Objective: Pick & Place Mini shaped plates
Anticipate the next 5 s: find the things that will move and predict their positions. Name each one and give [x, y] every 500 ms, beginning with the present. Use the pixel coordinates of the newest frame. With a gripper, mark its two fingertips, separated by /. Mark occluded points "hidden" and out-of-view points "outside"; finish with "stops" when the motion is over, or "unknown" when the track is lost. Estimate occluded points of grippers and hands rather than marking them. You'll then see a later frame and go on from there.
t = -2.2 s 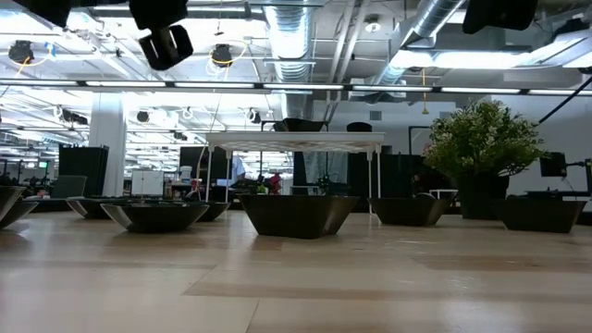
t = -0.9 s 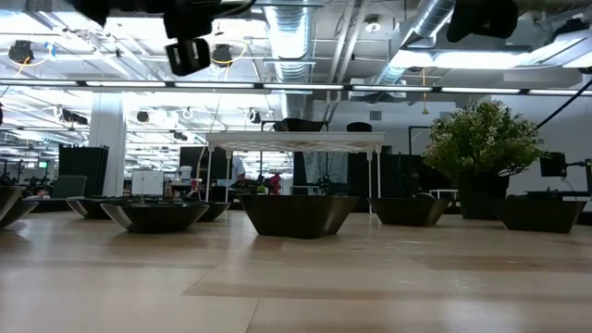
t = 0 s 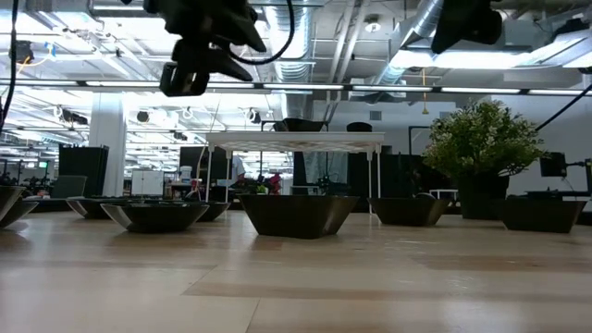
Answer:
black square mini bowl: [299, 216] [299, 216] [299, 216] [299, 216] [299, 216] [299, 216] [299, 216] [299, 216] [301, 216] [302, 216] [315, 146]
left gripper: [253, 80]/[265, 51] [270, 112]/[289, 91] [271, 113]/[289, 93] [264, 134]/[285, 116] [257, 162]/[281, 149] [251, 179]/[275, 168] [255, 195]/[280, 185] [258, 207]/[286, 201] [260, 209]/[287, 203] [263, 210]/[288, 204] [278, 152]/[292, 147]
right gripper: [432, 52]/[439, 47] [433, 58]/[440, 54] [447, 61]/[454, 57] [450, 57]/[457, 54] [446, 61]/[452, 57] stops

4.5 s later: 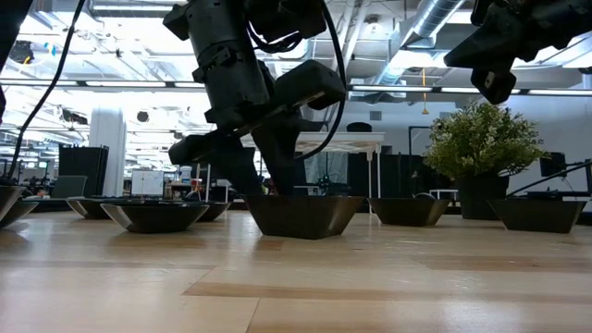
black square mini bowl: [302, 216] [315, 146] [316, 77] [282, 28] [301, 50] [300, 87] [300, 103] [298, 109] [298, 112] [299, 125] [299, 125]
left gripper: [263, 210]/[288, 204] [278, 152]/[292, 147] [285, 92]/[289, 86] [267, 37]/[270, 33] [287, 61]/[290, 57] [288, 94]/[290, 91] [288, 105]/[291, 102] [287, 110]/[290, 106] [285, 110]/[289, 106] [281, 105]/[286, 99] [277, 61]/[281, 51]

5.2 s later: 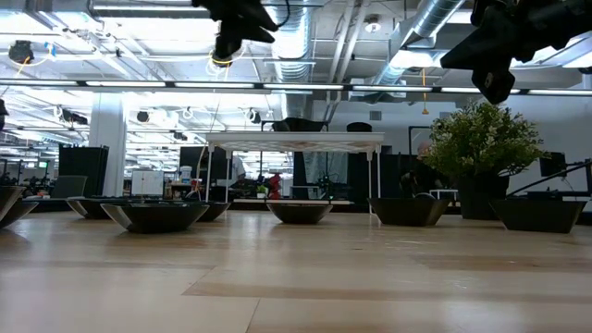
left gripper: [275, 41]/[278, 29] [243, 63]/[248, 49] [138, 56]/[151, 53] [50, 51]/[71, 56] [37, 51]/[60, 56] outside outside outside outside [0, 192]/[7, 176] outside
right gripper: [440, 65]/[446, 59] [439, 69]/[445, 64] [436, 81]/[442, 76] [433, 91]/[439, 85] [433, 91]/[439, 85] [433, 91]/[439, 85] [433, 91]/[439, 85] [433, 91]/[439, 85] [433, 91]/[439, 85] [432, 86]/[438, 81] [432, 82]/[438, 77]

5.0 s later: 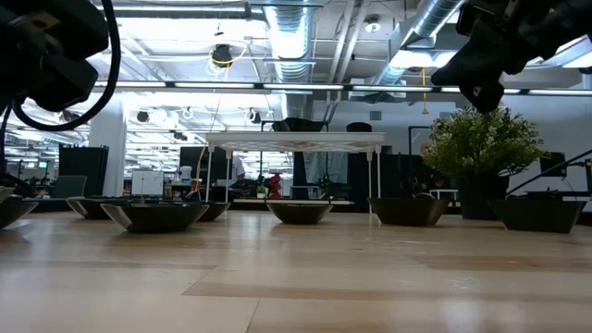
black square mini bowl: [4, 194] [4, 194] [19, 215] [47, 58] [197, 13] [267, 28] [288, 71] [295, 103] stops
left gripper: outside outside [0, 208]/[3, 199] [15, 53]/[21, 46] [181, 16]/[186, 10] [253, 35]/[257, 30] [276, 78]/[279, 73] [288, 106]/[292, 102] [291, 110]/[295, 105] stops

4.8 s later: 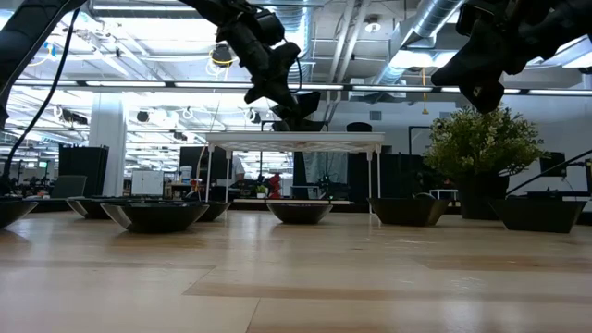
black square mini bowl: [296, 105] [297, 108] [299, 110] [299, 114] [299, 123] stops
left gripper: [293, 108]/[297, 104] [294, 110]/[298, 106] [296, 112]/[299, 108] [293, 113]/[299, 108] [287, 100]/[294, 92] [267, 62]/[273, 49] [214, 85]/[220, 69] [161, 108]/[167, 89] [159, 98]/[163, 79] [156, 88]/[158, 69] [154, 80]/[154, 61]
right gripper: [432, 82]/[438, 77] [432, 82]/[438, 77] [432, 82]/[438, 77] [432, 82]/[438, 77] [432, 82]/[438, 77] [433, 86]/[439, 80] [440, 102]/[446, 97] [446, 118]/[453, 114] [441, 148]/[441, 143] [435, 177]/[428, 171] [431, 204]/[418, 197]

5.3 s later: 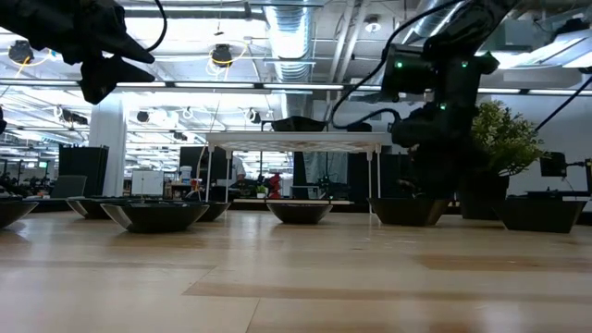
black square mini bowl: [409, 211] [406, 211] [403, 206] [369, 92] [343, 72] [322, 82] [300, 92] [297, 102] [298, 107] [299, 116] [299, 119]
right gripper: [432, 213]/[419, 207] [427, 213]/[421, 210] [426, 206]/[421, 203] [394, 99]/[390, 94] [366, 80]/[362, 75] [340, 89]/[337, 85] [315, 99]/[312, 95] [311, 108]/[309, 105] [312, 111]/[310, 107] [316, 118]/[314, 115] [317, 121]/[314, 117]

